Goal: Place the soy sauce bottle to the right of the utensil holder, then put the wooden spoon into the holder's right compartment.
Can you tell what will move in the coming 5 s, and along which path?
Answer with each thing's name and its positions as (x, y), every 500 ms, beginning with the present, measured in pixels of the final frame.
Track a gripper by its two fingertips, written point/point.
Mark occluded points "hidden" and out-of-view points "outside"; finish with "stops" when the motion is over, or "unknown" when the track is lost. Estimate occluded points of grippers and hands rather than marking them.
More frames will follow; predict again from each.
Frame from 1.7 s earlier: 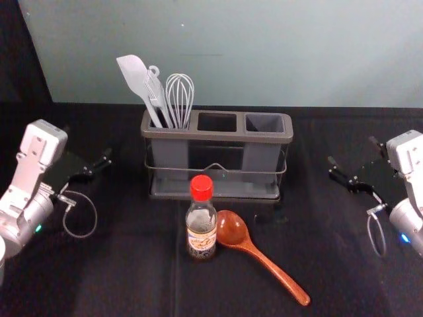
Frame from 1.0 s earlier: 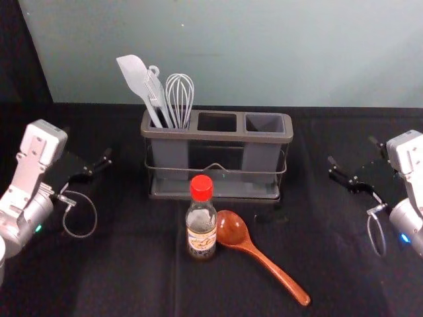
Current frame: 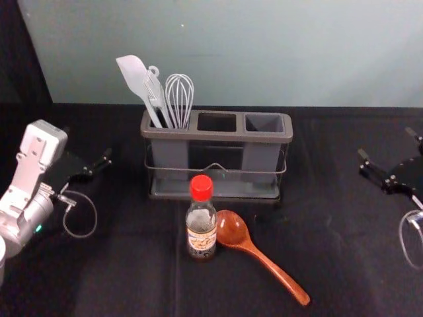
soy sauce bottle with red cap: (202, 219) (202, 219) (202, 219) (202, 219) (202, 219) (202, 219) (202, 219) (202, 219) (202, 219) (202, 218) (209, 202)
robot's right gripper: (360, 155)/(405, 134) (361, 161)/(406, 134) (349, 170)/(391, 139) (327, 177)/(365, 142) (275, 221)/(300, 176) (236, 229)/(257, 186) (206, 215)/(228, 175) (190, 207)/(213, 168) (189, 205)/(210, 168) (194, 195)/(205, 177) (199, 186)/(208, 171)

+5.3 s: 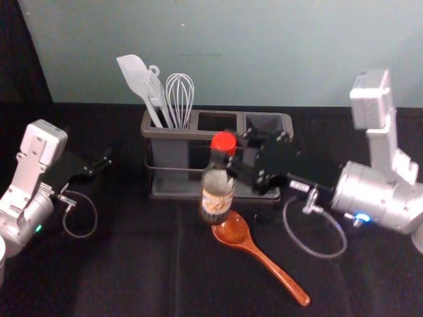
soy sauce bottle with red cap: (219, 180) (254, 121) (292, 102) (325, 108) (340, 120) (326, 141) (316, 157) (317, 161) (317, 163) (316, 162) (313, 161)
robot's right gripper: (215, 155)/(225, 139) (254, 85)/(266, 70) (300, 66)/(312, 52) (348, 67)/(360, 53) (348, 89)/(361, 77) (332, 116)/(343, 105) (320, 133)/(331, 123) (320, 137)/(331, 127) (321, 138)/(332, 128) (320, 137)/(331, 128) (316, 136)/(327, 127)

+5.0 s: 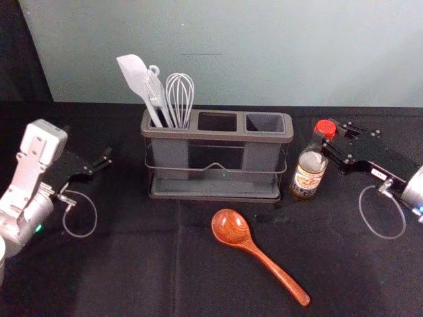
robot's right gripper: (316, 136)/(327, 127) (315, 139)/(326, 130) (315, 140)/(327, 130) (308, 146)/(333, 124) (311, 140)/(341, 115) (314, 128)/(346, 94) (245, 202)/(271, 160) (226, 234)/(252, 200) (220, 242)/(245, 210) (218, 244)/(243, 213) (215, 246)/(240, 216)

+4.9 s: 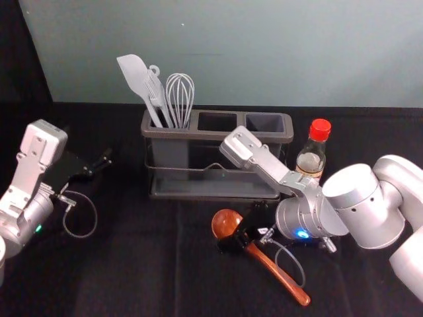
wooden spoon: (256, 252) (256, 252) (256, 252) (255, 248) (253, 224) (257, 183) (268, 128) (271, 74) (263, 50) (257, 54) (255, 67)
robot's right gripper: (216, 246)/(241, 216) (214, 245)/(239, 215) (215, 243)/(237, 217) (216, 243)/(237, 217) (211, 212)/(235, 188) (219, 165)/(246, 139) (232, 106)/(262, 78) (242, 40)/(277, 13) (230, 22)/outside (223, 29)/(255, 5) (223, 37)/(254, 14)

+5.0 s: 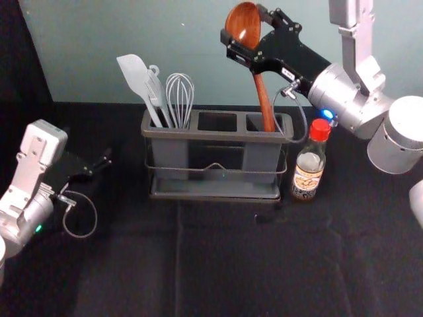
wooden spoon: (255, 67) (258, 88) (260, 110) (258, 125) (257, 129) stops
robot's right gripper: (223, 37)/(254, 14) (228, 64)/(257, 42) (235, 84)/(263, 62) (237, 96)/(265, 74) (240, 102)/(268, 80) (239, 104)/(271, 79) (237, 105)/(271, 78) (249, 89)/(285, 62) (281, 87)/(320, 62) (355, 97)/(401, 83) (384, 125)/outside

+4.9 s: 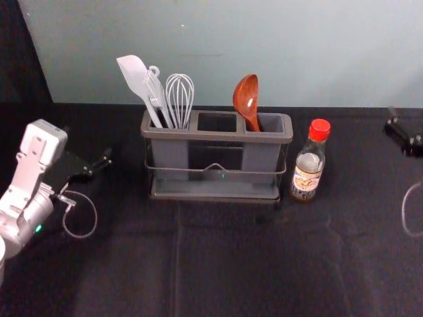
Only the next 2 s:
robot's right gripper: (387, 116)/outside (362, 150)/(406, 143) (356, 155)/(398, 147) stops

